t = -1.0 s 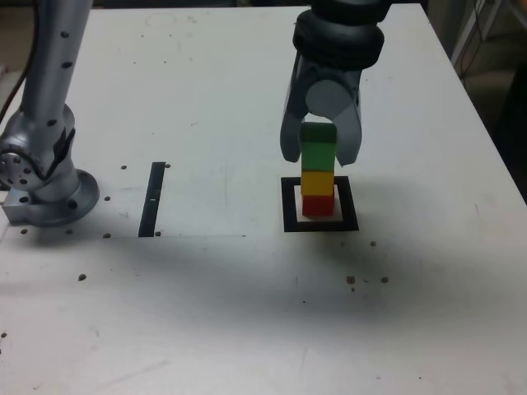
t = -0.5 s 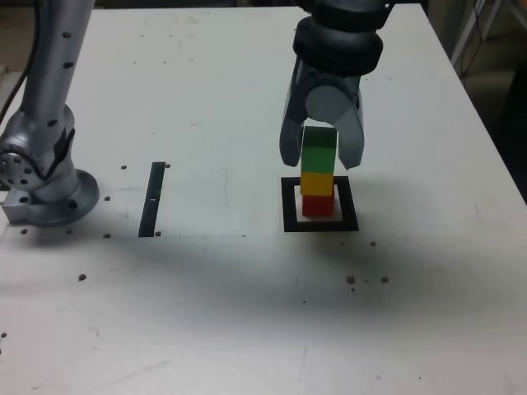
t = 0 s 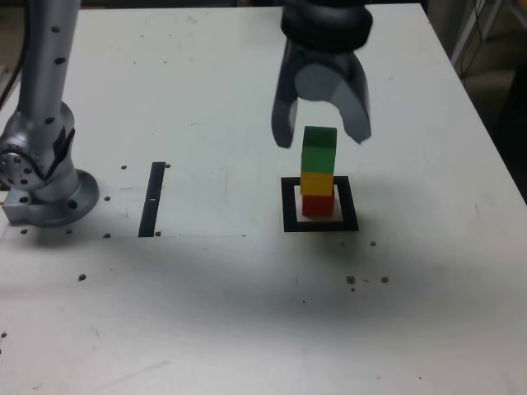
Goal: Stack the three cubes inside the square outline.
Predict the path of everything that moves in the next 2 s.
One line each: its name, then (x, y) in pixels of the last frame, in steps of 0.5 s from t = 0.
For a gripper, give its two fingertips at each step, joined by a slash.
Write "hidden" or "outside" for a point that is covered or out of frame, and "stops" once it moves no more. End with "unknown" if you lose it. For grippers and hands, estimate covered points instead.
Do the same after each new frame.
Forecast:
gripper: (371, 150)/(291, 134) (306, 120)/(226, 104) (238, 136)/(162, 117) (200, 172)/(126, 156) (189, 195)/(117, 180)

